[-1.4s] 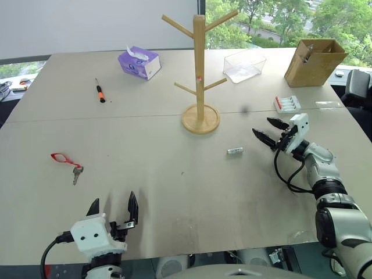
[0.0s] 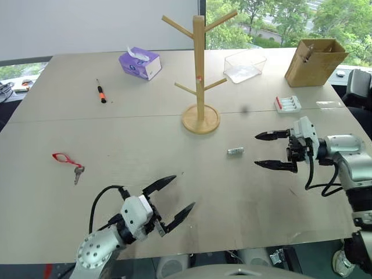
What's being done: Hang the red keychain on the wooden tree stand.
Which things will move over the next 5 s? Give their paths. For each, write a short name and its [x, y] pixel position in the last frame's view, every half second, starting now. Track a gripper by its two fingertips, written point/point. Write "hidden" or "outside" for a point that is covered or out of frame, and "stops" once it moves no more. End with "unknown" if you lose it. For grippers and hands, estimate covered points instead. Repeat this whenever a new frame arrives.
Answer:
small silver battery: [235, 151] [235, 151] [232, 151] [233, 146] [239, 121] [255, 100] [262, 102] [270, 106] [271, 108] [274, 109] [274, 109]
left gripper: [177, 176]/[195, 202] [190, 173]/[203, 203] [196, 171]/[211, 201] [197, 169]/[212, 199] [195, 168]/[212, 196] [194, 167]/[211, 193] [192, 168]/[209, 194] [166, 152]/[189, 164] [84, 161]/[112, 154] [68, 176]/[92, 154] [71, 173]/[90, 156]
right gripper: [254, 162]/[255, 137] [245, 163]/[243, 138] [234, 164]/[232, 141] [232, 158]/[230, 138] [236, 128]/[236, 118] [252, 101]/[256, 98] [257, 97]/[265, 100] [251, 128]/[259, 113] [246, 178]/[245, 150] [241, 184]/[238, 154] [242, 187]/[239, 156]

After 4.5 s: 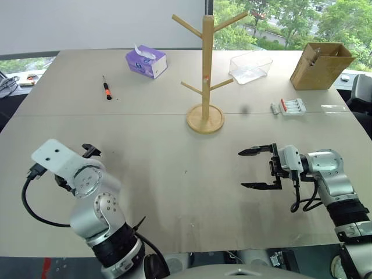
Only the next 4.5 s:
red keychain with keys: hidden hidden hidden hidden hidden [153, 80] [194, 83] [204, 83] [207, 91] [208, 95]
left gripper: [68, 176]/[92, 154] [71, 173]/[90, 156] [74, 172]/[91, 157] [79, 166]/[85, 161] [81, 155]/[84, 152] [151, 87]/[155, 87] [189, 89]/[193, 90] [198, 88]/[202, 89] [193, 81]/[217, 92] [148, 109]/[177, 109]
right gripper: [241, 184]/[238, 154] [242, 187]/[239, 156] [241, 187]/[238, 156] [241, 188]/[238, 157] [244, 186]/[241, 153] [258, 139]/[263, 106] [265, 116]/[273, 90] [266, 113]/[275, 87] [264, 110]/[276, 85] [267, 114]/[289, 103]

